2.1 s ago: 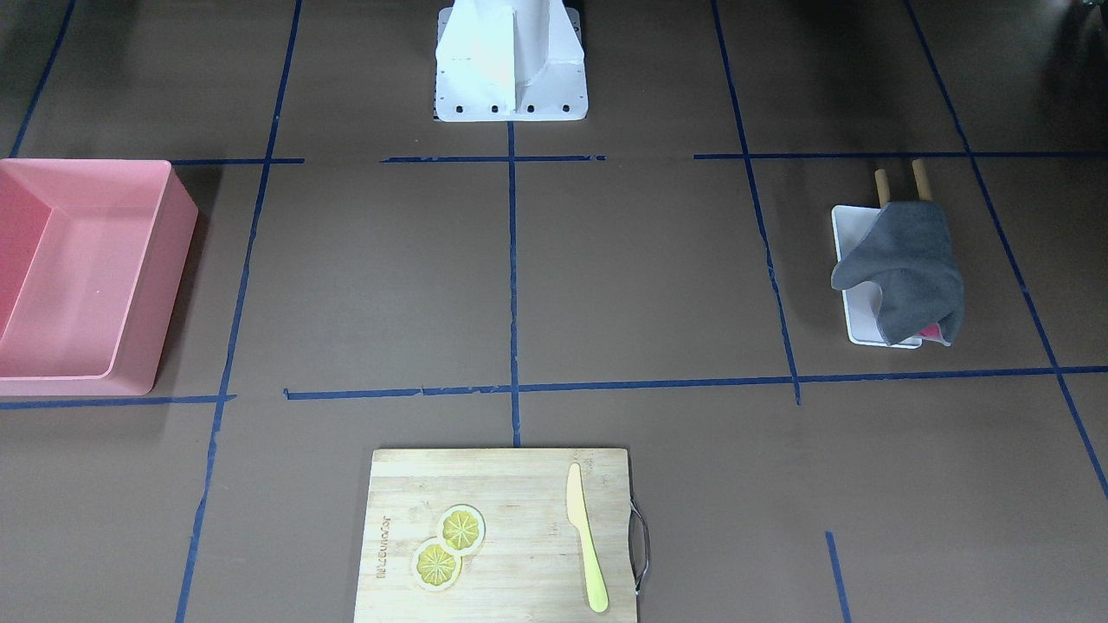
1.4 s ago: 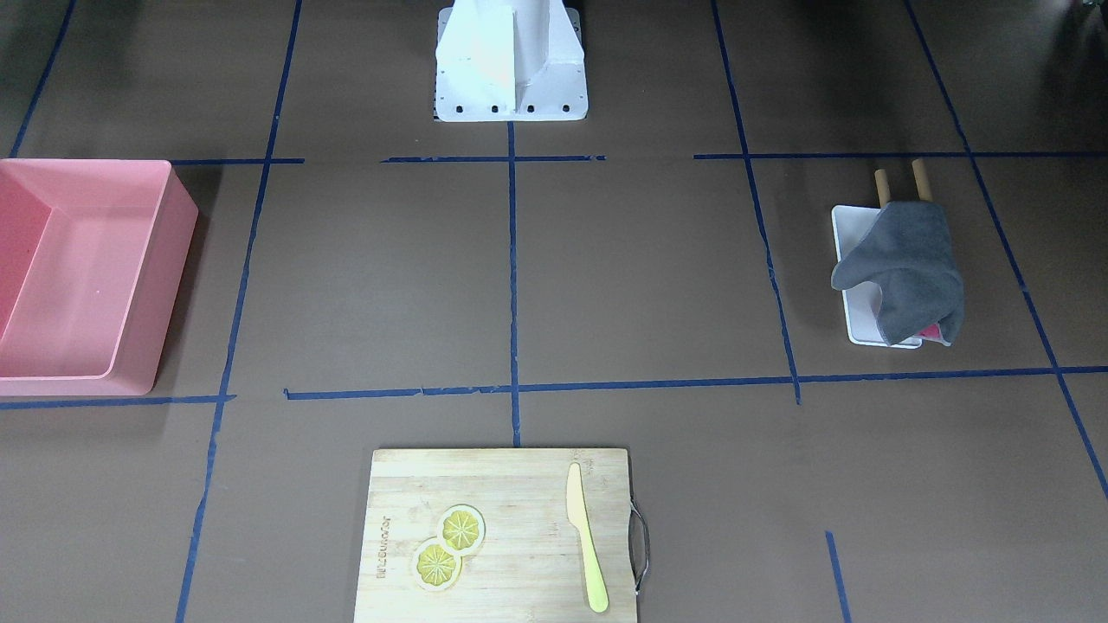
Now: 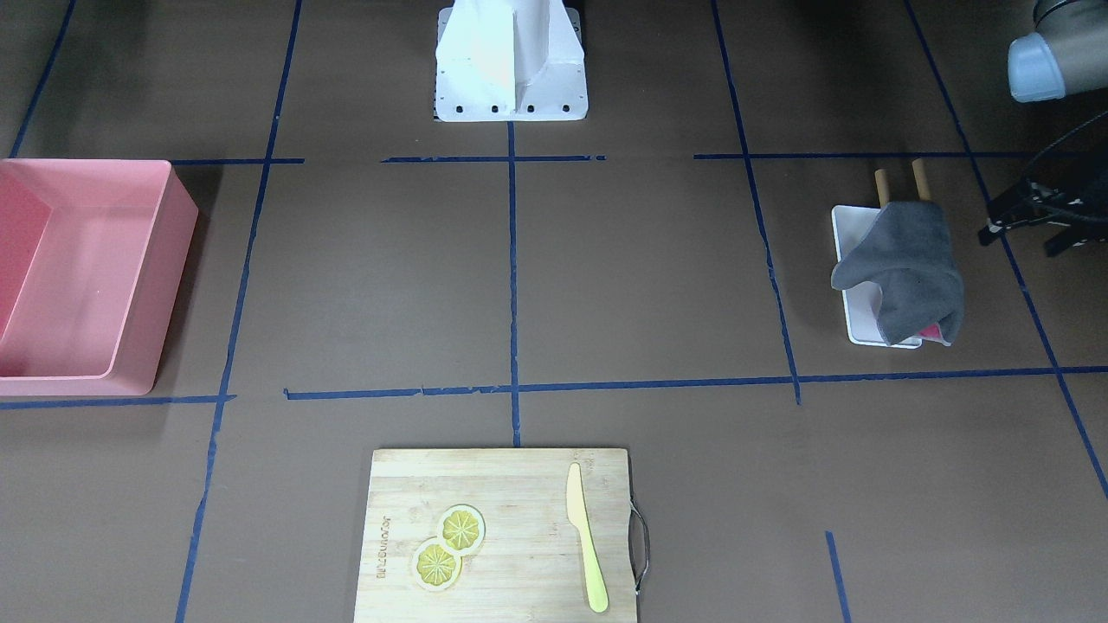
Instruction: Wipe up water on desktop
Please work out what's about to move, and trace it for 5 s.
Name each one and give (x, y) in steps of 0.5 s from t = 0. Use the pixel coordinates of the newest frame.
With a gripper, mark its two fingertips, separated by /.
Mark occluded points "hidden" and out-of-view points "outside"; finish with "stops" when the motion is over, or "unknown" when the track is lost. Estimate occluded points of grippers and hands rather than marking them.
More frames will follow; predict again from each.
grey cloth: (907, 272) (906, 272) (904, 272) (906, 273) (905, 276) (817, 281) (728, 286) (648, 278) (583, 254) (537, 227) (515, 207)
robot's left gripper: (1041, 253)/(981, 242) (984, 260)/(926, 254) (961, 263)/(922, 259) (940, 261)/(938, 261) (931, 258)/(929, 258) (874, 266)/(873, 267) (757, 266)/(756, 267) (641, 244)/(641, 245) (585, 220)/(584, 221) (538, 189)/(538, 190) (509, 166)/(508, 167)
robot's right gripper: outside outside outside outside outside outside (61, 239)/outside (252, 228)/(203, 291) (405, 195)/(367, 257) (472, 173)/(440, 233) (481, 169)/(451, 229)

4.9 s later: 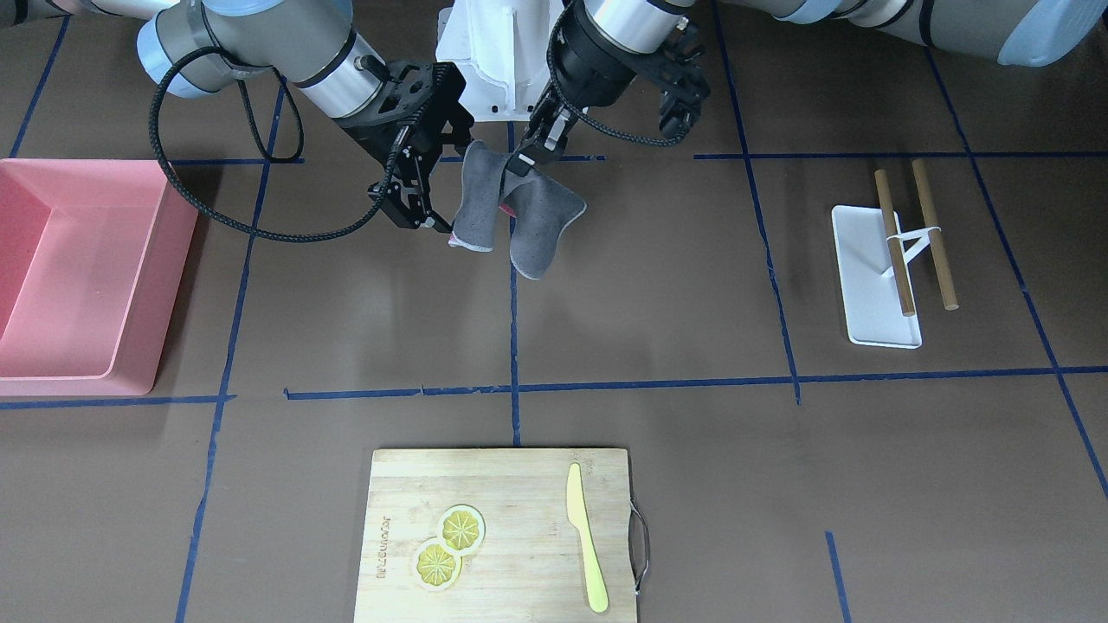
grey cloth: (516, 208) (510, 203) (501, 201) (486, 206) (471, 211) (450, 221) (410, 251) (377, 274) (367, 277) (357, 280) (395, 278)
robot's left gripper: (513, 169)/(512, 171) (496, 156)/(495, 157) (494, 154)/(493, 156) (500, 147)/(495, 158) (586, 118)/(551, 146) (691, 140)/(638, 155) (819, 176)/(753, 177) (992, 187)/(918, 180) outside/(1098, 170) outside outside
robot's right gripper: (481, 170)/(450, 229) (483, 171)/(455, 228) (474, 205)/(467, 217) (466, 219)/(464, 221) (456, 225)/(454, 227) (420, 240)/(418, 242) (376, 251)/(373, 253) (341, 255)/(338, 256) (313, 253)/(309, 253) (284, 246)/(281, 246) (404, 237)/(401, 237)

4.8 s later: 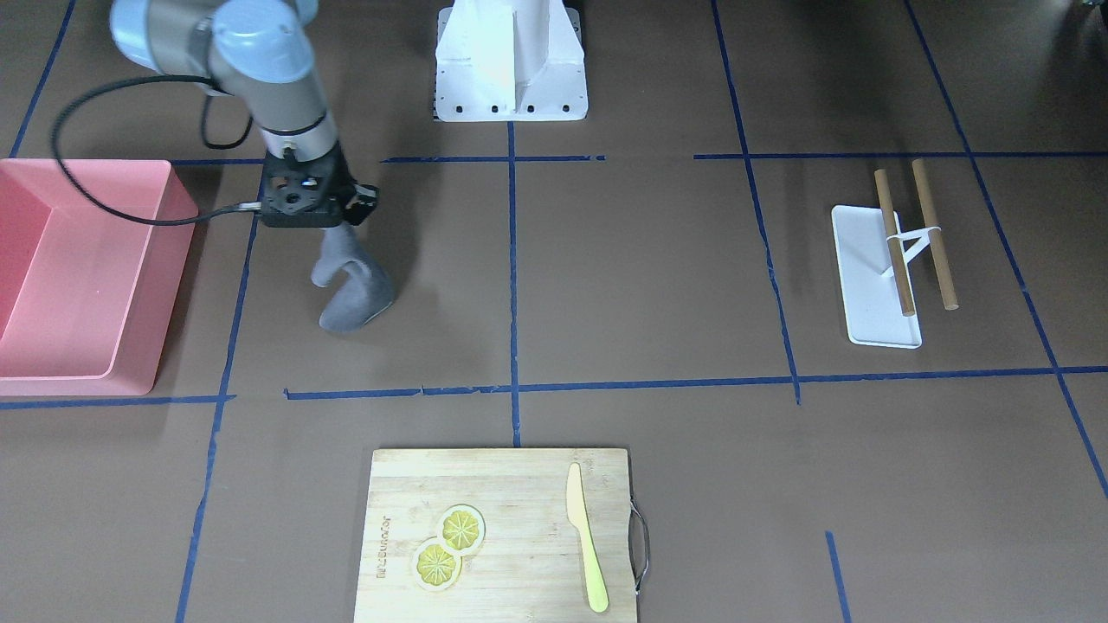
grey cloth: (351, 282) (452, 273) (495, 267) (425, 268) (419, 279) (414, 289) (393, 296) (365, 301) (327, 305) (219, 298) (112, 290)
robot's right gripper: (341, 239)/(339, 239) (484, 233)/(481, 233) (500, 228)/(497, 228) (366, 237)/(364, 238) (254, 244)/(251, 244) (331, 258)/(328, 258) (475, 255)/(472, 254) (478, 255)/(475, 255) (294, 271)/(291, 271) (49, 259)/(46, 260) outside

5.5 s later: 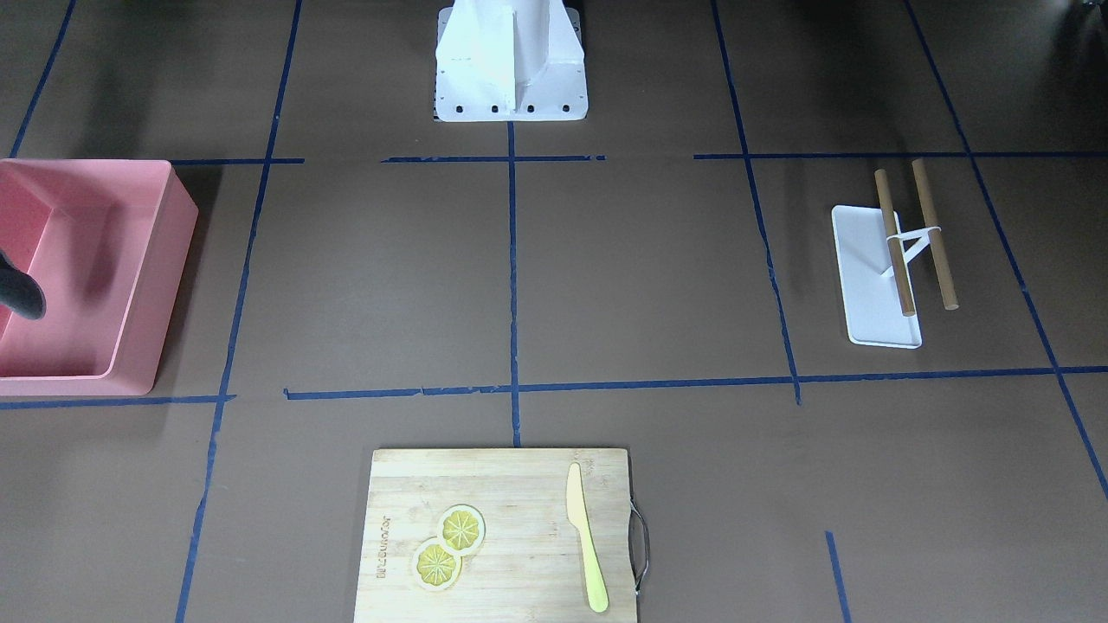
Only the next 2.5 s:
grey cloth: (7, 282) (23, 300) (38, 318) (47, 327) stops

